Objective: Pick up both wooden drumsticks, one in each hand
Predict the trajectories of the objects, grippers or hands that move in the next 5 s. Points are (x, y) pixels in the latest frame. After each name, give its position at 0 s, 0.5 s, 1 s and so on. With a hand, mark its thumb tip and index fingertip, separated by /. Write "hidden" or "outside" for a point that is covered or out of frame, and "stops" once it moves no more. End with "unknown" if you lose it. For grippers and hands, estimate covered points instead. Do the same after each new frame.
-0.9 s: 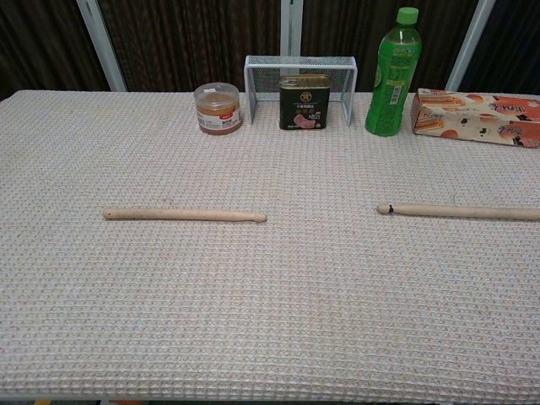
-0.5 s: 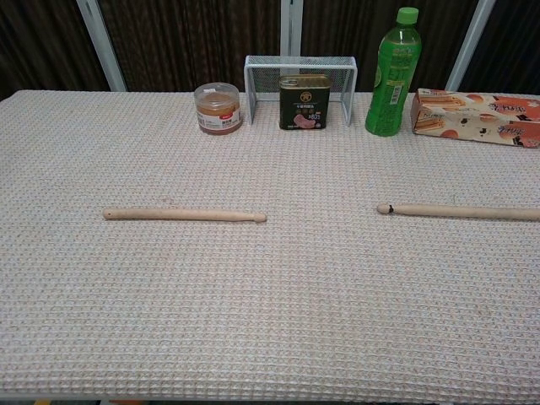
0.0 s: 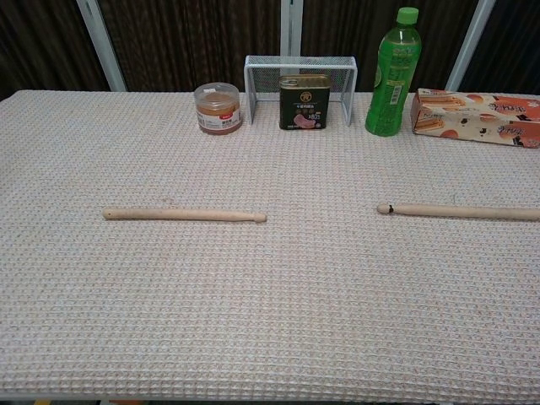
wooden drumstick with black band: (461, 212) (461, 212) (461, 212) (461, 210) (461, 210) (459, 209) (474, 162) (511, 100) (522, 105) (525, 113) (525, 115)
left robot hand: outside outside outside outside outside outside outside (43, 183)/(53, 144) (127, 214)/(121, 197) (131, 221)/(125, 205) (134, 220)/(126, 207)
right robot hand: outside (511, 206)/(490, 175) (502, 221)/(489, 199) (502, 213)/(491, 199) (497, 215)/(485, 202) (495, 214)/(485, 203) (500, 191)/(490, 179) outside outside outside outside

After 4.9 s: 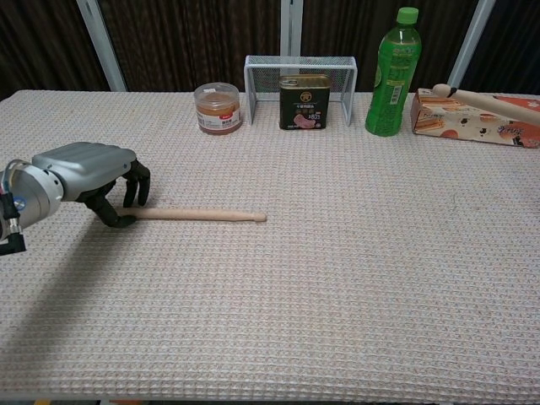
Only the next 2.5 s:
plain wooden drumstick: (185, 215) (184, 210) (190, 185) (211, 139) (245, 85) (260, 74)
wooden drumstick with black band: (525, 115) (525, 117) (516, 116) (452, 117) (329, 110) (278, 94)
left robot hand: (134, 219)/(127, 206) (134, 220)/(124, 209) (139, 205)/(128, 196) (155, 174)/(144, 166) (182, 136)/(173, 128) (192, 127)/(184, 121)
right robot hand: outside outside outside outside (375, 167)/(372, 157) (330, 154)/(327, 143)

